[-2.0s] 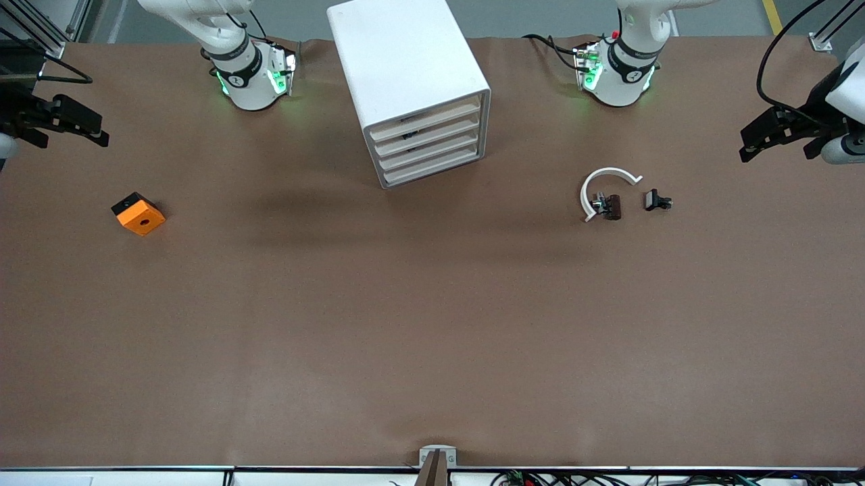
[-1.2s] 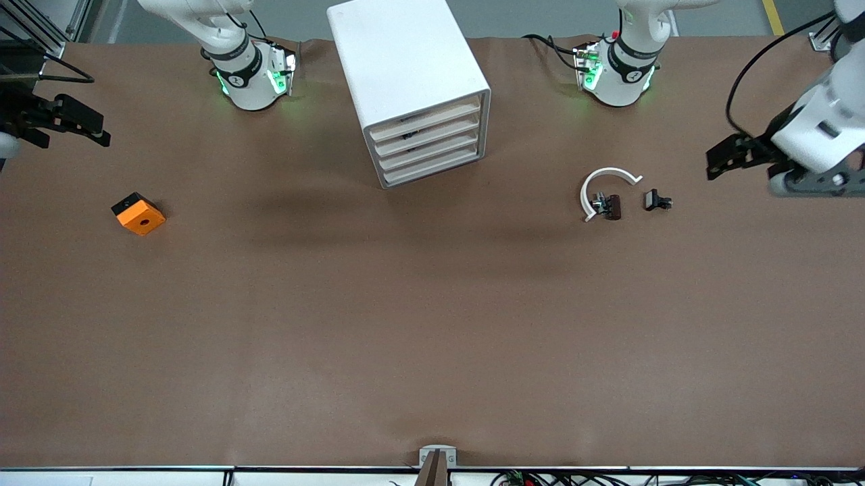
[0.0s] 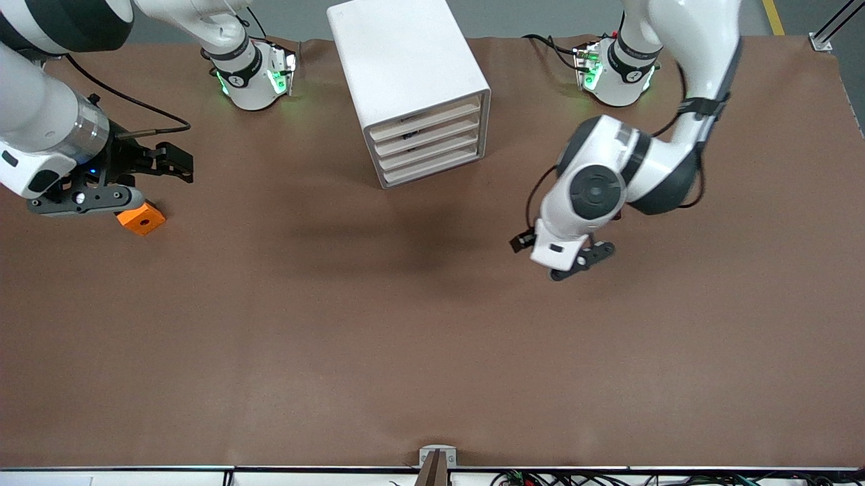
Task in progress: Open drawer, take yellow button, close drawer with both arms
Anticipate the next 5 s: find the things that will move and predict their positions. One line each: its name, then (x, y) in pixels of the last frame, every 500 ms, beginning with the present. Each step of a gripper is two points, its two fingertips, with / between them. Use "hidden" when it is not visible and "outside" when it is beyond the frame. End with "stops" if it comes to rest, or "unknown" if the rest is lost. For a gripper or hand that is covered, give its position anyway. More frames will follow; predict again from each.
robot's left gripper: (522, 244)/(558, 226) (462, 226)/(483, 195) (440, 216)/(449, 178) (450, 190)/(449, 154) (444, 173)/(443, 140) (444, 161)/(443, 131) (439, 154)/(437, 127) (434, 141)/(433, 117) (429, 131)/(428, 112) (428, 120)/(428, 114) (432, 125)/(431, 120)
robot's right gripper: (136, 183)/(189, 177) (139, 189)/(192, 183) (142, 204)/(195, 198) (143, 204)/(196, 198) (146, 206)/(198, 200) (149, 208)/(201, 202) (153, 211)/(204, 205) (153, 211)/(204, 205) (154, 210)/(205, 204) (157, 210)/(207, 204) (172, 207)/(221, 202)

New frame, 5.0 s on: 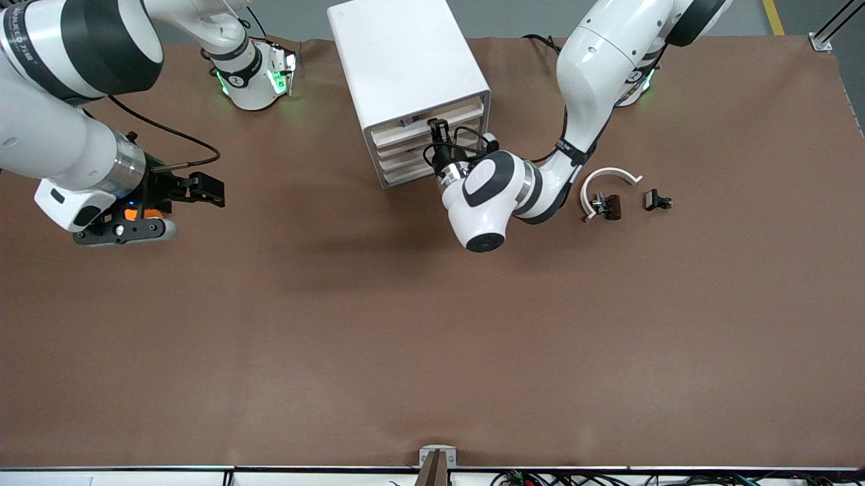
white cabinet drawer: (424, 108) (430, 125) (434, 135) stops
yellow push button with dark body: (418, 115) (424, 131) (429, 143) (430, 149) (431, 150) (431, 150) (431, 150) (428, 151) (419, 156) (336, 172) (246, 189)
robot's left gripper: (432, 124)/(431, 120) (442, 147)/(442, 142) (449, 164)/(448, 157) (454, 181)/(451, 166) (472, 214)/(467, 179) (488, 221)/(492, 176) (512, 221)/(522, 174) (514, 197)/(541, 155) (494, 208)/(532, 182) (464, 214)/(503, 201) (443, 191)/(482, 184)
robot's right gripper: (172, 207)/(221, 202) (221, 188)/(270, 193) (307, 154)/(347, 177) (363, 147)/(391, 180) (387, 142)/(411, 176) (404, 136)/(429, 167) (414, 141)/(434, 166) (419, 150)/(428, 161) (406, 156)/(415, 167) (304, 170)/(319, 177) (198, 200)/(215, 202)

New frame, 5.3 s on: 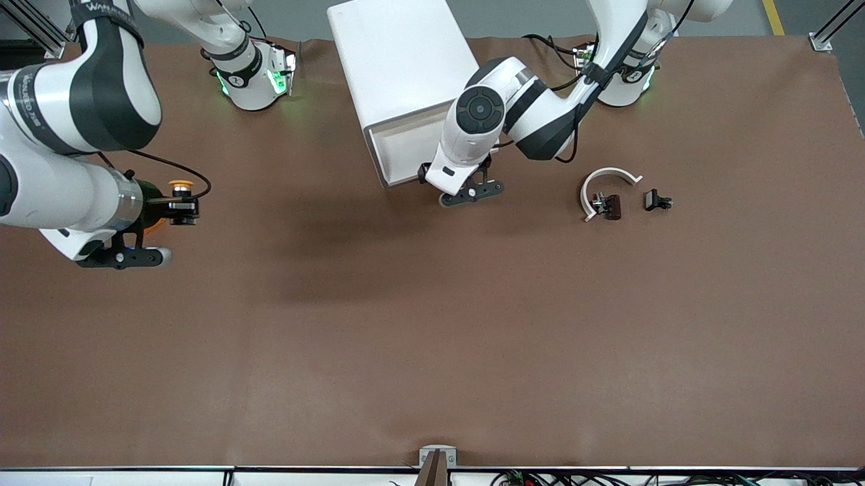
white cabinet drawer: (432, 134) (429, 123) (426, 112) (423, 103) stops
yellow push button with dark body: (182, 201) (181, 220) (180, 230) (182, 242) (188, 248) stops
robot's left gripper: (431, 181)/(468, 171) (423, 164)/(458, 154) (418, 148)/(453, 138) (417, 135)/(452, 124) (416, 134)/(451, 123) (416, 152)/(449, 133) (449, 198)/(483, 174) (534, 258)/(570, 233) (665, 272)/(706, 247) (748, 247)/(799, 229) (768, 190)/(823, 177)
robot's right gripper: (179, 212)/(196, 212) (179, 229)/(195, 229) (172, 236)/(185, 236) (178, 250)/(190, 250) (184, 258)/(197, 258) (170, 260)/(200, 259) (164, 245)/(201, 245) (141, 216)/(182, 216) (103, 195)/(150, 195) (63, 171)/(116, 171) (35, 160)/(92, 161)

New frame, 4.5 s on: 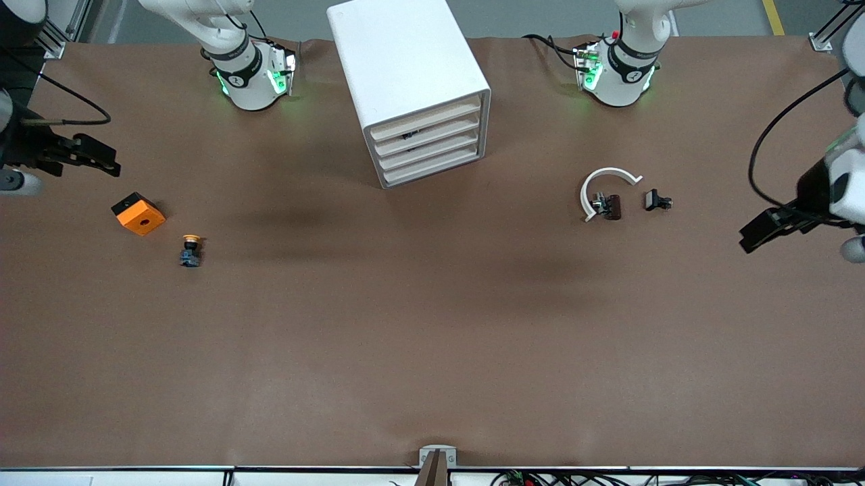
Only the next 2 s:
robot's left gripper: (745, 249)/(796, 230) (769, 192)/(824, 178) (783, 164)/(842, 153) (764, 153)/(823, 145) (759, 147)/(818, 140)
robot's right gripper: (64, 171)/(117, 172) (36, 160)/(93, 161) (28, 156)/(87, 157) stops

